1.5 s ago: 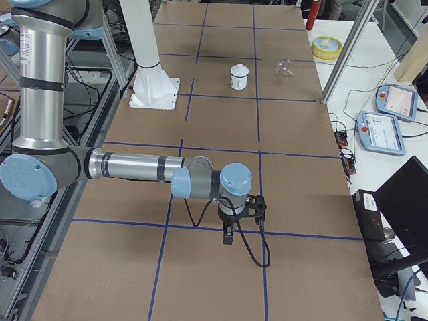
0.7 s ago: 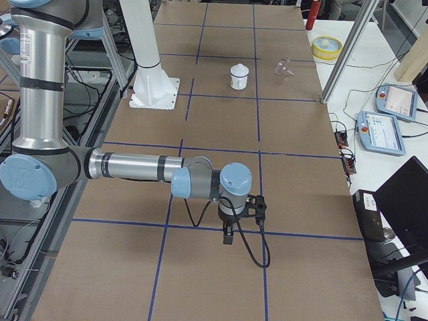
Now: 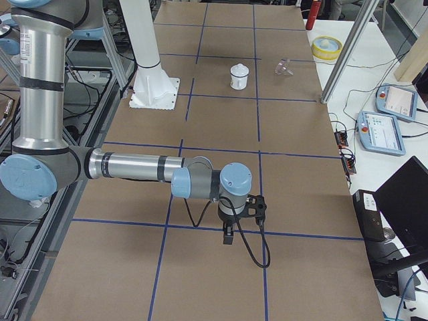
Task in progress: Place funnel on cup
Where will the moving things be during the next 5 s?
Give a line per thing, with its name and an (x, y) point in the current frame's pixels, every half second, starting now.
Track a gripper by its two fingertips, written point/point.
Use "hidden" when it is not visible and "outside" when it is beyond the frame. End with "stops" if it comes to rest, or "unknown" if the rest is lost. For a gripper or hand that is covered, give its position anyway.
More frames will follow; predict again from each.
right gripper: outside outside (259, 33)/(257, 28) (255, 46)/(254, 41) (251, 62)/(249, 56) (247, 66)/(246, 60) (244, 70)/(243, 64) stops

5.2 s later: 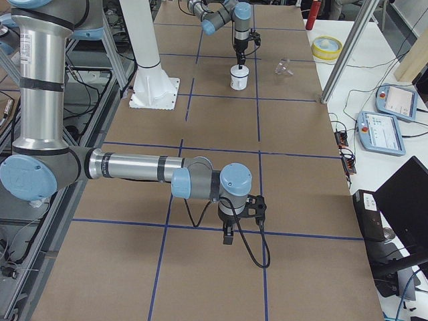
white lid with knob: (239, 69) (237, 60) (234, 51) (226, 58) (220, 65) (218, 70) stops
right gripper: (241, 69)/(240, 66) (238, 59)/(237, 56) (235, 49)/(234, 47) (226, 56)/(226, 54) (220, 63)/(220, 61) (218, 68)/(217, 66) (224, 63)/(224, 61) (233, 55)/(234, 51) (242, 47)/(245, 43) (255, 47)/(264, 42) (268, 54)/(279, 48)

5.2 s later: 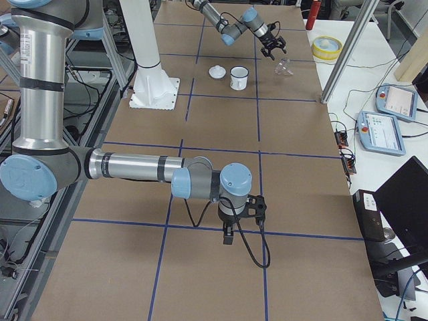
clear funnel: (284, 68) (284, 67) (284, 66) (285, 65) (282, 63) (265, 58) (249, 53) (241, 60) (237, 66) (237, 67) (237, 69)
right gripper: (274, 60)/(286, 53) (281, 61)/(290, 55) (284, 60)/(290, 55) (287, 58)/(291, 55) (286, 56)/(288, 55) (271, 54)/(273, 52) (257, 52)/(258, 50) (249, 61)/(250, 59) (245, 68)/(245, 66) (245, 71)/(245, 68) (245, 73)/(245, 70)

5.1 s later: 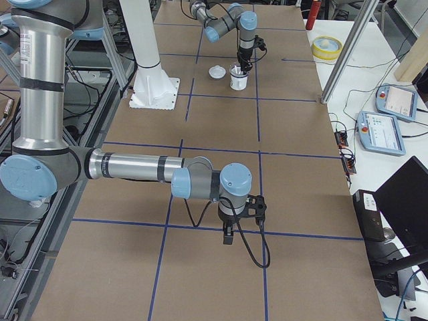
right gripper: (245, 74)/(245, 71) (245, 62)/(245, 58) (248, 45)/(248, 40) (256, 12)/(255, 8) outside outside outside outside outside outside outside

